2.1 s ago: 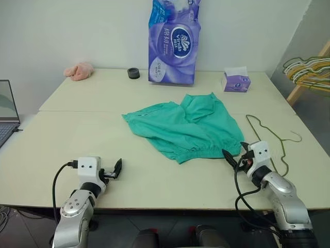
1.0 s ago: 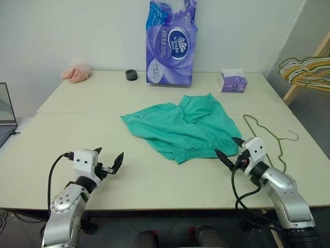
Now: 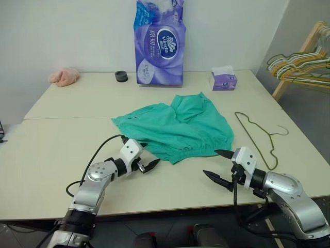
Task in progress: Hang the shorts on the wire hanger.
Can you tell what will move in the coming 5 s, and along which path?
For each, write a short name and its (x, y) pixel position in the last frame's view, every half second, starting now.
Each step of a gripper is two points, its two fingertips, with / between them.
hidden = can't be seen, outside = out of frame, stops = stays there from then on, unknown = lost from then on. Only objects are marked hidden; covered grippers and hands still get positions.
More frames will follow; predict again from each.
green shorts: (179, 128) (170, 128) (167, 127) (168, 127) (170, 131) (174, 139) (180, 145) (182, 145) (180, 146) stops
green wire hanger: (260, 138) (252, 134) (249, 133) (250, 133) (252, 133) (253, 133) (253, 133) (256, 134) (255, 134) (253, 133) (252, 132)
left gripper: (147, 144)/(160, 159) (137, 150)/(147, 167) (120, 153)/(129, 171) (115, 151)/(125, 168) (117, 152)/(127, 169) (121, 155)/(130, 173) (123, 152)/(133, 169) (126, 143)/(139, 155) (134, 149)/(144, 156) (134, 153)/(141, 158) (134, 158)/(137, 161)
right gripper: (203, 170)/(214, 151) (184, 174)/(194, 151) (163, 171)/(171, 149) (159, 166)/(163, 154) (168, 169)/(170, 166) (189, 181)/(190, 179) (209, 183)/(208, 175) (204, 186)/(201, 158) (198, 188)/(195, 160) (198, 190)/(196, 169) (198, 191)/(197, 178)

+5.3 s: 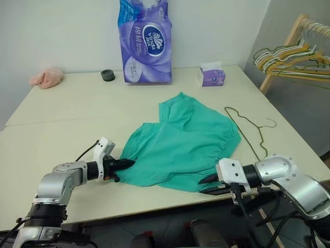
green shorts: (177, 146) (177, 146) (176, 147) (166, 130) (154, 100) (142, 70) (162, 127) (169, 146) (168, 152) (167, 152) (163, 151)
green wire hanger: (251, 132) (252, 132) (251, 132) (250, 130) (251, 129) (253, 129) (255, 126) (259, 129) (258, 129) stops
left gripper: (135, 161)/(136, 162) (134, 162)/(135, 164) (133, 164)/(134, 166) (124, 151)/(125, 153) (114, 121)/(115, 124) (105, 91)/(105, 94) (120, 152)/(121, 154) (125, 171)/(126, 172) (120, 173)/(130, 185) (123, 156)/(134, 169) (122, 138)/(134, 151)
right gripper: (199, 192)/(198, 183) (202, 189)/(201, 178) (206, 181)/(206, 176) (206, 156)/(206, 153) (203, 123)/(203, 121) (199, 90)/(199, 88) (204, 149)/(203, 146) (212, 174)/(211, 170) (216, 185)/(209, 165) (210, 173)/(204, 148) (201, 156)/(204, 136)

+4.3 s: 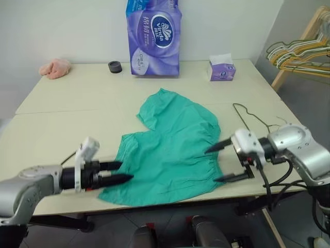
green shorts: (169, 153) (165, 151) (163, 151) (163, 152) (161, 147) (159, 144) (159, 145) (157, 146) (157, 147) (156, 147) (151, 148)
green wire hanger: (259, 129) (257, 129) (253, 128) (249, 127) (251, 127) (253, 128) (252, 128) (253, 129) (255, 129) (253, 129) (249, 127)
left gripper: (123, 163)/(134, 176) (122, 145)/(134, 158) (125, 145)/(136, 158) (130, 155)/(140, 170) (128, 159)/(139, 172) (128, 154)/(140, 165) (124, 152)/(139, 164) (99, 144)/(110, 159) (107, 133)/(118, 145) (141, 124)/(151, 136) (156, 117)/(165, 132)
right gripper: (213, 180)/(204, 152) (204, 163)/(204, 141) (202, 154)/(206, 135) (203, 152)/(209, 134) (203, 141)/(209, 121) (201, 140)/(207, 120) (193, 163)/(199, 141) (189, 182)/(194, 159) (193, 164)/(201, 142) (225, 138)/(240, 127) (246, 128)/(263, 123)

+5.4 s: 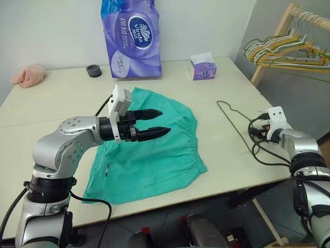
green wire hanger: (243, 126) (246, 130) (228, 112) (205, 89) (180, 103) (167, 110) (165, 113) (167, 119) (174, 126) (184, 133) (188, 136)
left gripper: (163, 113)/(171, 129) (161, 117)/(169, 133) (144, 116)/(153, 129) (125, 114)/(135, 123) (123, 118)/(133, 128) (131, 131)/(139, 141) (138, 141)/(142, 147) (142, 147)/(144, 150) (146, 149)/(147, 152) (150, 149)/(151, 152) (148, 146)/(150, 152)
right gripper: (249, 128)/(263, 121) (254, 133)/(262, 129) (238, 112)/(242, 109) (217, 86)/(218, 84) (193, 97)/(194, 95) (181, 103)/(182, 100) (179, 106)/(180, 103) (189, 118)/(192, 101) (199, 139)/(203, 111) (199, 158)/(200, 140) (199, 158)/(200, 151)

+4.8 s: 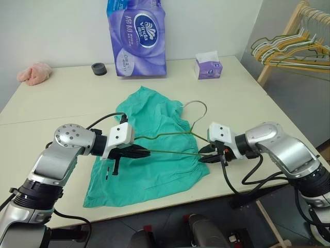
green shorts: (145, 153) (146, 153) (146, 152) (143, 154) (142, 154) (142, 154) (141, 154) (141, 149) (137, 141) (134, 144) (130, 148)
green wire hanger: (186, 138) (191, 133) (213, 133) (226, 139) (224, 136) (214, 133) (205, 131) (193, 126) (177, 105) (167, 105) (162, 112)
left gripper: (149, 151)/(151, 154) (146, 139)/(149, 148) (124, 124)/(131, 133) (127, 128)/(134, 136) (127, 130)/(133, 138) (120, 125)/(128, 132) (116, 120)/(125, 127) (119, 120)/(128, 127) (106, 98)/(119, 103) (110, 79)/(122, 101) (124, 98)/(139, 127)
right gripper: (198, 160)/(199, 151) (201, 156)/(202, 151) (217, 159)/(218, 156) (230, 166)/(231, 164) (235, 158)/(236, 156) (224, 156)/(226, 154) (213, 157)/(214, 155) (199, 151)/(200, 149) (183, 132)/(184, 130) (178, 126)/(180, 123) (178, 127)/(179, 125)

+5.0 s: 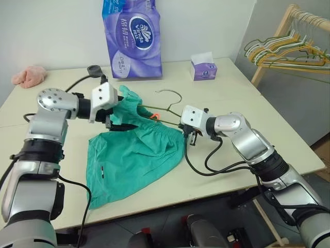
green shorts: (130, 148) (131, 149) (132, 150) (132, 151) (132, 151) (127, 151) (129, 150) (133, 147) (141, 144) (158, 148) (161, 150)
green wire hanger: (162, 112) (160, 122) (163, 120) (166, 118) (164, 113) (147, 100) (148, 96) (147, 91) (147, 85) (158, 91) (155, 100)
left gripper: (124, 98)/(139, 127) (135, 111)/(142, 129) (138, 119)/(143, 131) (141, 126)/(144, 132) (140, 129)/(142, 131) (129, 122)/(130, 124) (130, 121)/(131, 123) (130, 117)/(131, 118) (131, 113)/(132, 115) (136, 121)/(137, 123) (132, 128)/(133, 129)
right gripper: (178, 127)/(179, 125) (180, 131)/(181, 128) (181, 138)/(182, 127) (181, 145)/(182, 126) (192, 148)/(193, 124) (193, 145)/(199, 128) (175, 143)/(177, 141) (177, 136)/(179, 133) (183, 125)/(185, 123) (198, 122)/(200, 120) (203, 123)/(205, 121)

